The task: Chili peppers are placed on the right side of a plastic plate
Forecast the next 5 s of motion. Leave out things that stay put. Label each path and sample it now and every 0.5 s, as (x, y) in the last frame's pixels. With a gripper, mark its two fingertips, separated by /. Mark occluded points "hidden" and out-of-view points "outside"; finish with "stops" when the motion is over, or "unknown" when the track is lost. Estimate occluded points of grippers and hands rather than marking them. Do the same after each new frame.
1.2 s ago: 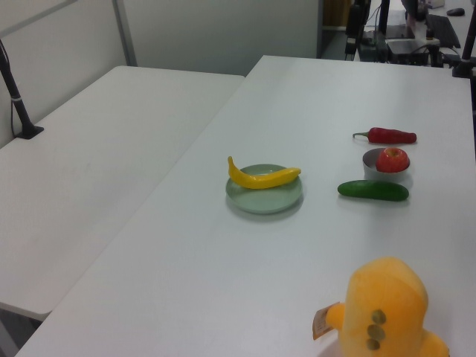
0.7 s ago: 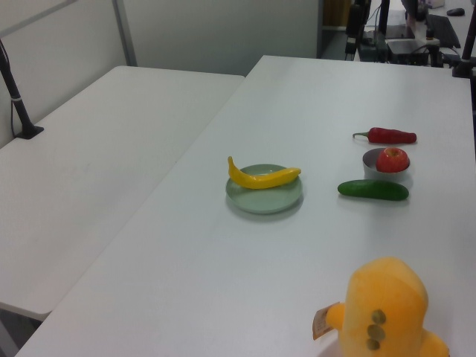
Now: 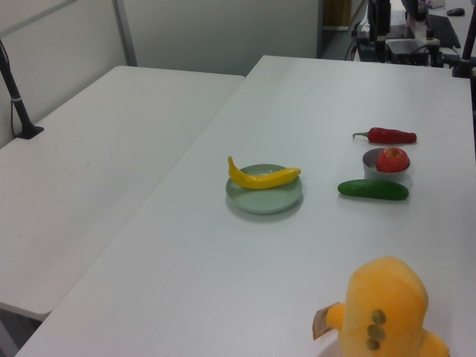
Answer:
red chili pepper: (389, 136) (389, 136) (389, 136) (389, 136) (389, 136) (383, 127) (364, 113) (317, 106) (283, 130) (272, 150) (272, 160)
black two-finger gripper: (380, 51)/(373, 39) (396, 59)/(387, 46) (388, 85)/(381, 72) (384, 118)/(377, 103) (385, 139)/(379, 127) (379, 134)/(375, 124) (359, 119)/(357, 109) (309, 108)/(310, 99) (275, 131)/(277, 121) (264, 150)/(267, 138) (260, 147)/(265, 131)

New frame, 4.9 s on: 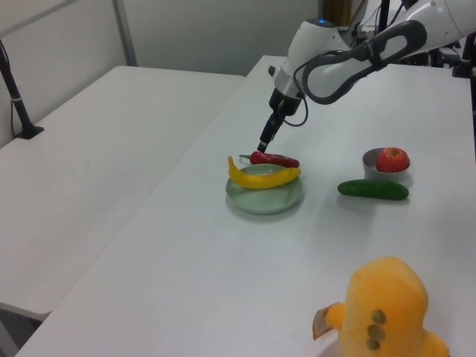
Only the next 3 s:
black two-finger gripper: (261, 151)/(266, 135) (271, 121)/(274, 106) (326, 75)/(324, 61) (382, 46)/(374, 35) (380, 46)/(374, 35) (360, 55)/(357, 43) (349, 60)/(349, 47)

